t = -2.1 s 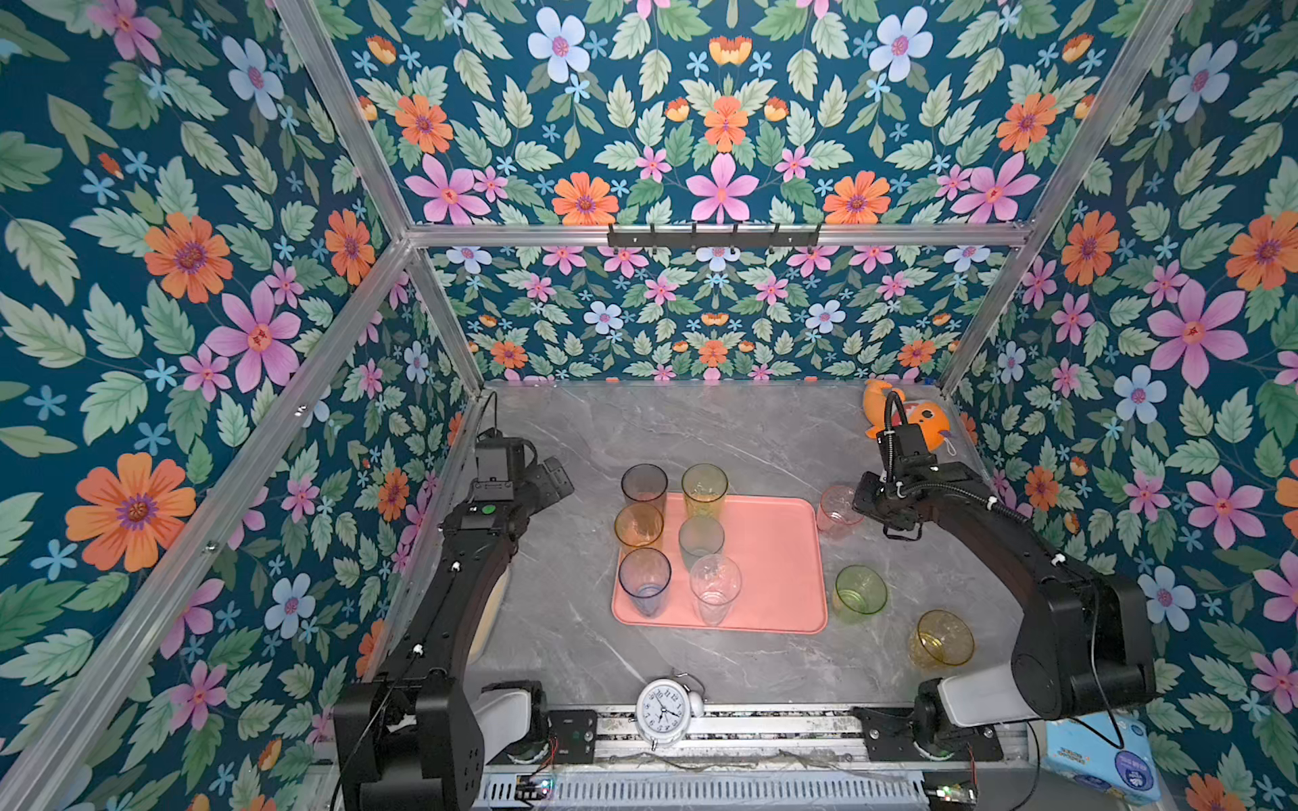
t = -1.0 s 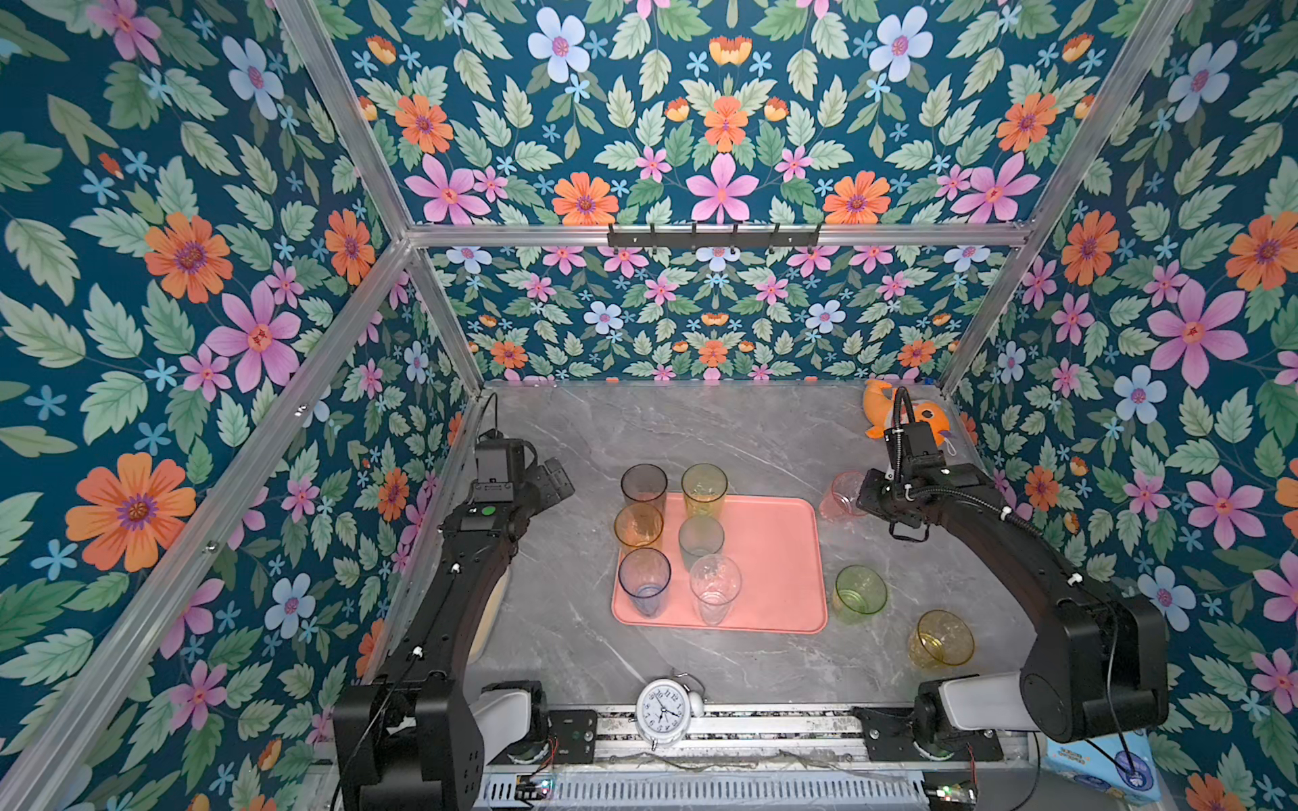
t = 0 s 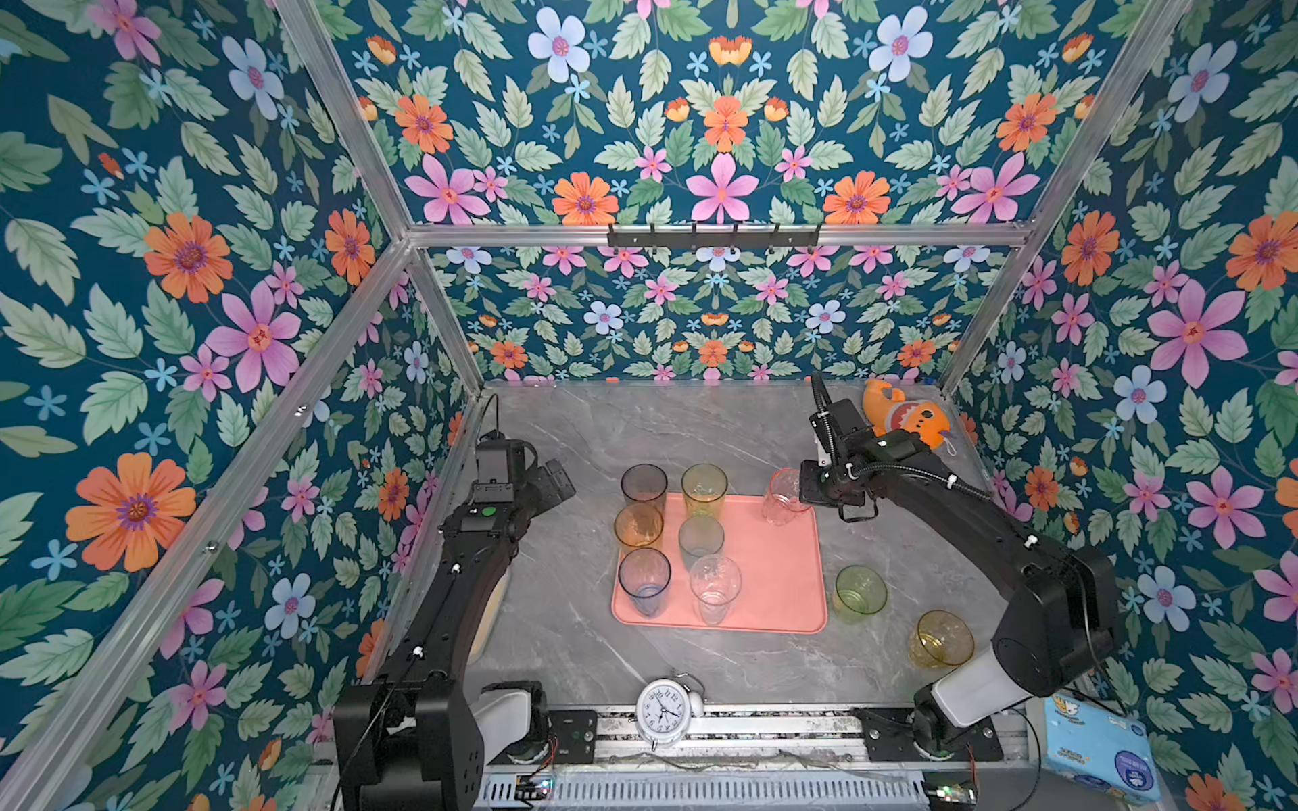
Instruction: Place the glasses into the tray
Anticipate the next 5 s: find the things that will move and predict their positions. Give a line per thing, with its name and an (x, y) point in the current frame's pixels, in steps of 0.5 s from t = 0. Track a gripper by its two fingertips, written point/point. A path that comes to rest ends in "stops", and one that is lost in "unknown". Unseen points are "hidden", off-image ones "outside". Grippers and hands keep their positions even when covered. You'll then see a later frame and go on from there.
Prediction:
right gripper: (799, 493)/(807, 497) (791, 499)/(800, 503) (785, 504)/(794, 508) (782, 504)/(795, 508) (785, 494)/(803, 499) (821, 504)/(839, 512) (849, 541)/(868, 549) (864, 572)/(883, 580) (870, 588)/(886, 596) (870, 591)/(880, 597) (865, 581)/(873, 587)

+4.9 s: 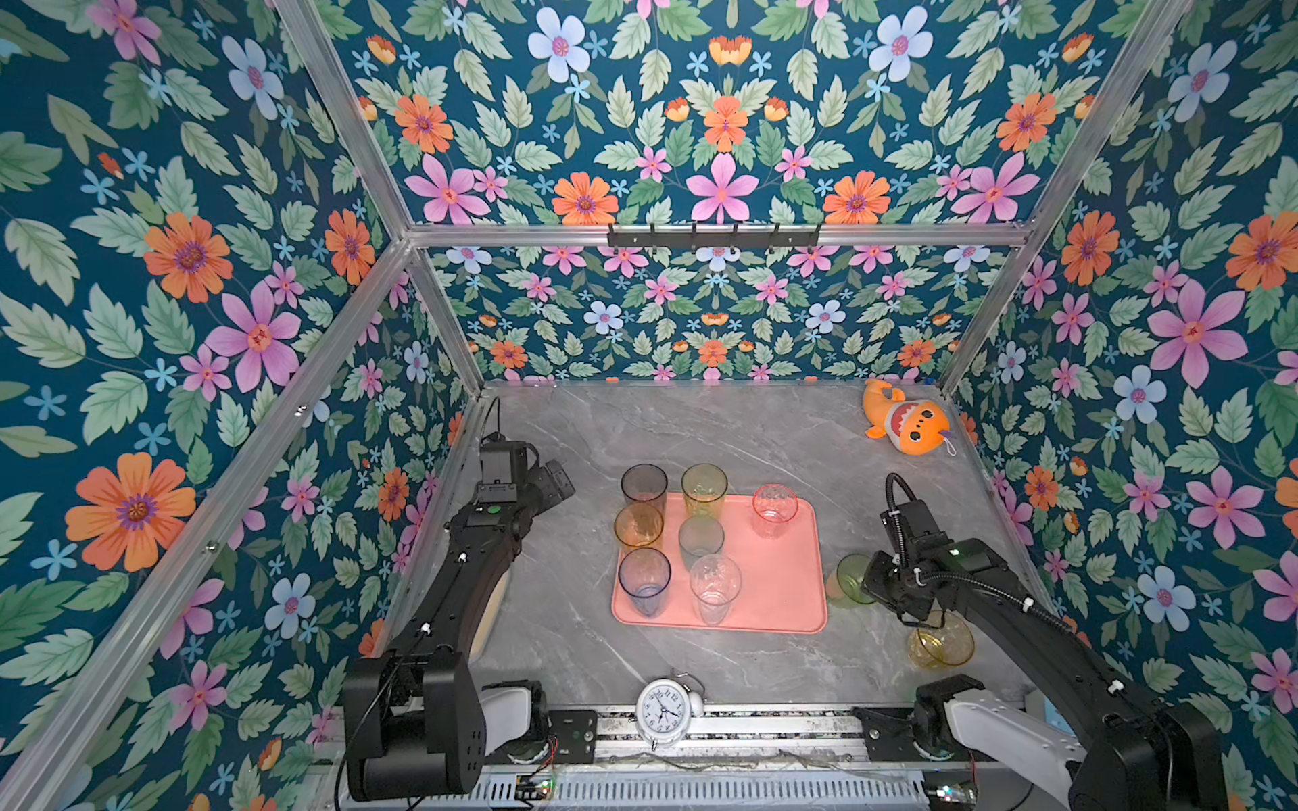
short green glass: (854, 580) (830, 570) (806, 561) (783, 551) stops
right gripper: (868, 582)/(876, 588) (844, 572)/(852, 578) (819, 563)/(828, 568) (795, 554)/(803, 558) (791, 552)/(799, 557) (787, 551)/(795, 556) (786, 554)/(794, 558) (784, 555)/(795, 559) (783, 554)/(799, 558) (792, 538)/(811, 545) (840, 534)/(858, 542)

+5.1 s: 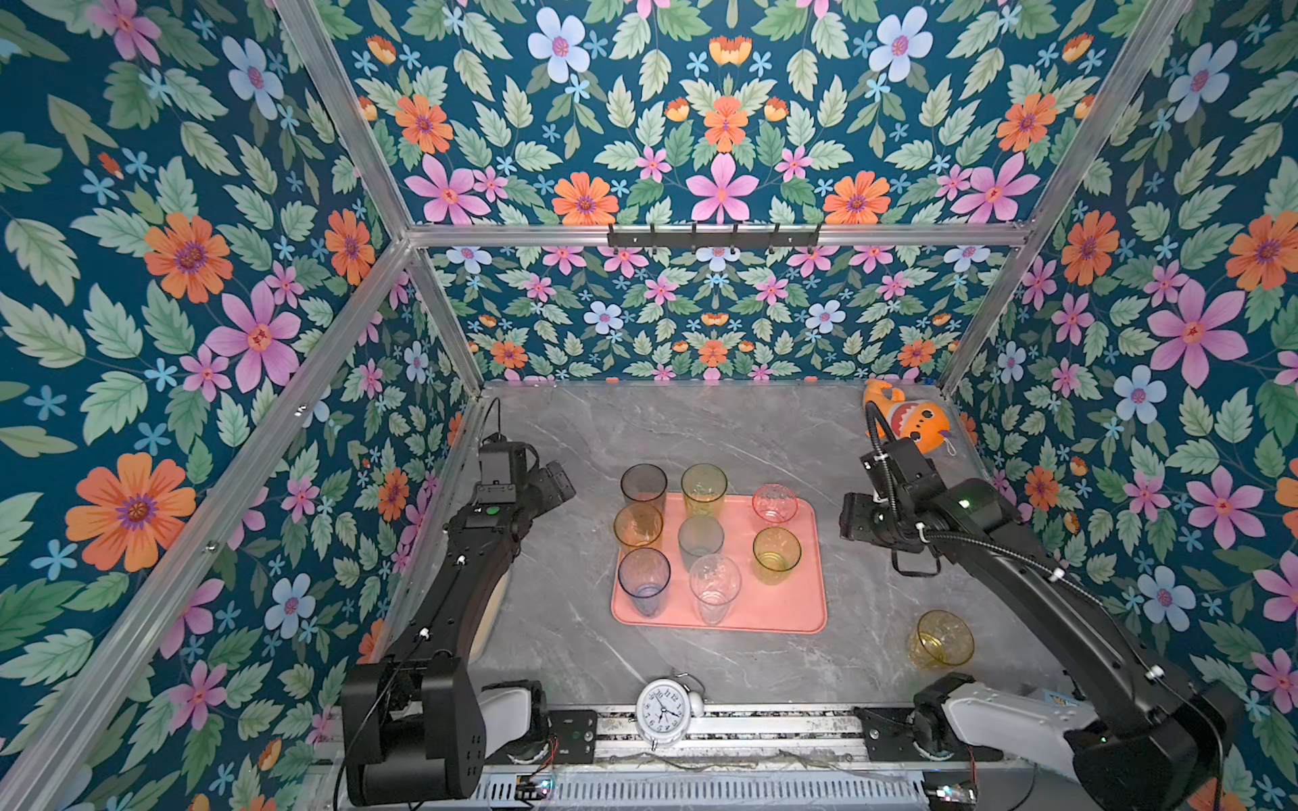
short yellow glass: (941, 641) (941, 641) (941, 641) (941, 641) (941, 641) (931, 643) (921, 633) (911, 624) (886, 609) (852, 590) (818, 595)
right gripper: (850, 533)/(868, 541) (907, 574)/(923, 586) (923, 608)/(941, 618) (928, 624)/(945, 620) (931, 629)/(939, 620) (923, 629)/(931, 622) (913, 619)/(922, 613) (904, 610)/(912, 604) (880, 596)/(888, 589) (846, 578)/(854, 572) (812, 584)/(820, 578)

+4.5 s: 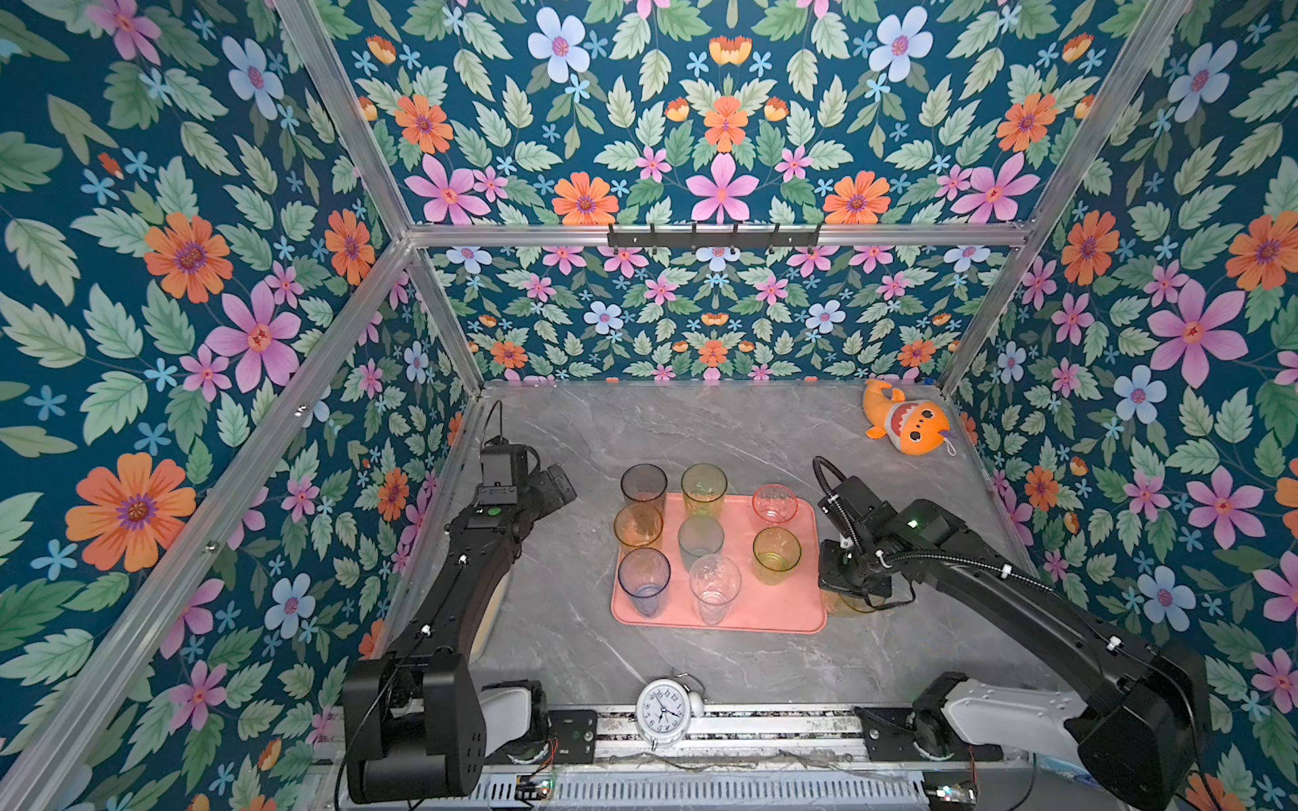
short yellow glass: (852, 590) (818, 595) (791, 599) stops
left gripper: (489, 517)/(529, 509) (489, 517)/(529, 509) (489, 517)/(529, 509) (489, 517)/(529, 509) (489, 517)/(529, 509) (489, 517)/(529, 509) (489, 517)/(529, 509) (489, 517)/(529, 509) (487, 514)/(528, 506) (482, 502)/(524, 490) (461, 512)/(517, 493)
right gripper: (846, 578)/(854, 572) (812, 584)/(820, 578) (785, 588)/(793, 582) (779, 590)/(787, 584) (776, 591)/(785, 584) (774, 593)/(786, 582) (773, 591)/(789, 581) (773, 587)/(792, 578) (778, 565)/(799, 560) (813, 521)/(837, 518) (849, 490)/(889, 496)

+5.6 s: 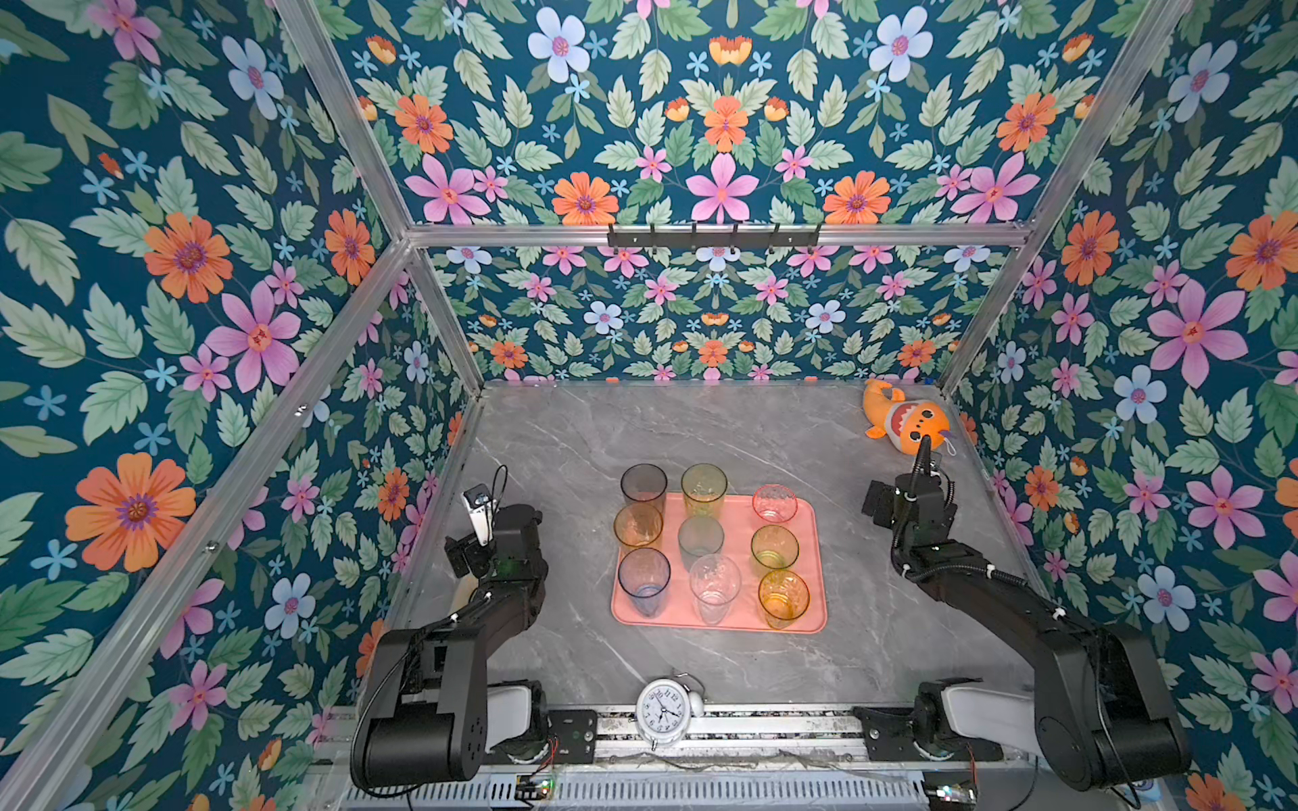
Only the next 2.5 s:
left gripper: (454, 543)/(515, 523) (471, 521)/(529, 495) (489, 508)/(548, 491) (497, 497)/(556, 483) stops

